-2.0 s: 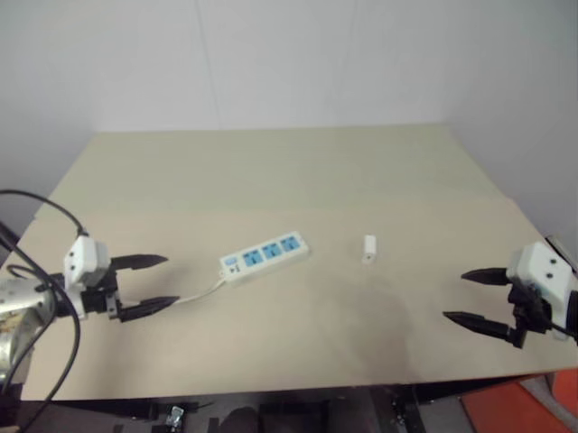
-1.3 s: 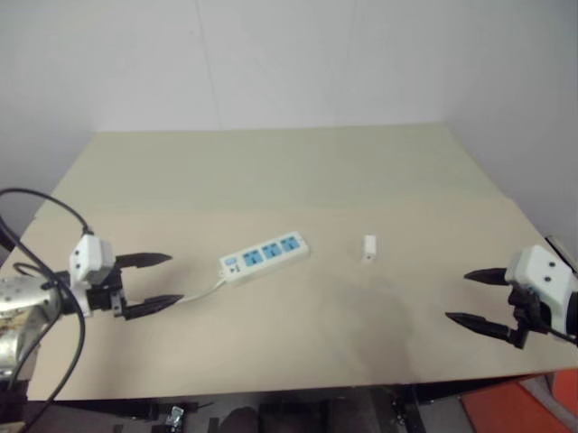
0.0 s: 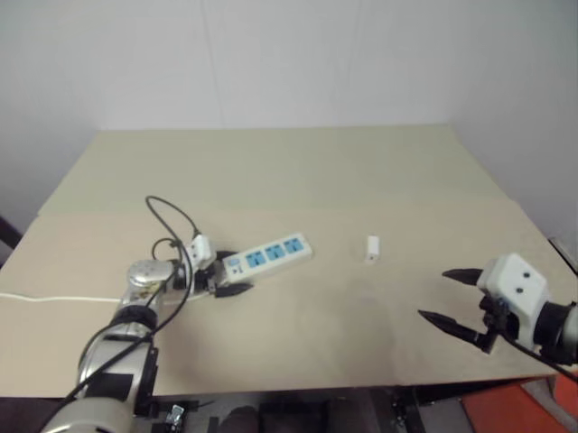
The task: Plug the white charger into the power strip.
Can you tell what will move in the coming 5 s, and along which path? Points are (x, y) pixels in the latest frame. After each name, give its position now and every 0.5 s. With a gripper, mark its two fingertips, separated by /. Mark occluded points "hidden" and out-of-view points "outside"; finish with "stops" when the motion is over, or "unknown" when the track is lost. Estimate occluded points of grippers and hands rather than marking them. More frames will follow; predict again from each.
white power strip with blue sockets: (268, 258) (281, 271) (292, 282) (296, 283) (300, 283) (300, 283) (300, 282) (300, 283) (301, 287) stops
white charger: (372, 249) (372, 249) (370, 248) (368, 247) (366, 246) (363, 245) (361, 243) (355, 238) (326, 234) (297, 230) (296, 235)
left gripper: (242, 253)/(254, 286) (252, 262)/(262, 295) (261, 271)/(270, 304) (265, 271)/(274, 304) (269, 271)/(277, 304) (270, 271)/(278, 304) (269, 271)/(277, 304) (269, 271)/(277, 305) (270, 274)/(278, 308) stops
right gripper: (442, 274)/(417, 311) (414, 253)/(410, 293) (380, 244)/(399, 280) (368, 243)/(377, 268) (356, 242)/(354, 256) (351, 236)/(348, 252) (351, 230)/(350, 253) (347, 224)/(345, 249) (318, 219)/(317, 239) (290, 214)/(289, 229) (288, 219)/(288, 234)

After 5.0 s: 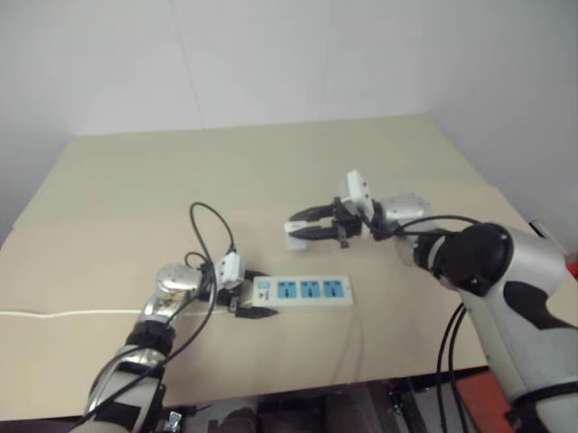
white power strip with blue sockets: (303, 291) (303, 290) (301, 281) stops
white charger: (296, 235) (290, 246) (289, 253) (288, 256) (285, 259) (286, 260) (287, 260) (287, 260) (291, 259) (294, 258) (288, 257)
left gripper: (271, 276)/(279, 312) (271, 274)/(279, 310) (271, 268)/(279, 301) stops
right gripper: (288, 219)/(288, 234) (282, 231)/(281, 245) (281, 236)/(280, 250) (280, 241)/(279, 255) (277, 244)/(276, 258) (279, 244)/(278, 260) (279, 245)/(279, 260) (279, 245)/(279, 260) (282, 244)/(282, 258) (284, 244)/(285, 257) (279, 242)/(278, 254)

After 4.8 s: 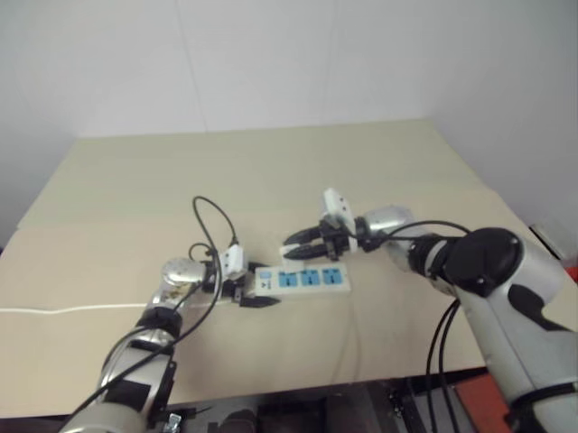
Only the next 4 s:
white charger: (293, 258) (282, 255) (286, 259) (289, 265) stops
left gripper: (273, 268)/(281, 300) (273, 268)/(281, 300) (273, 268)/(282, 300) (273, 268)/(282, 300) (270, 269)/(279, 302) (269, 270)/(277, 302) (271, 269)/(279, 302) (275, 267)/(283, 302) (253, 259)/(257, 297)
right gripper: (283, 243)/(283, 256) (273, 240)/(272, 252) (277, 244)/(276, 257) (282, 251)/(281, 264) (279, 251)/(277, 265) (278, 252)/(275, 266) (280, 255)/(278, 282) (283, 254)/(281, 289) (306, 247)/(305, 282)

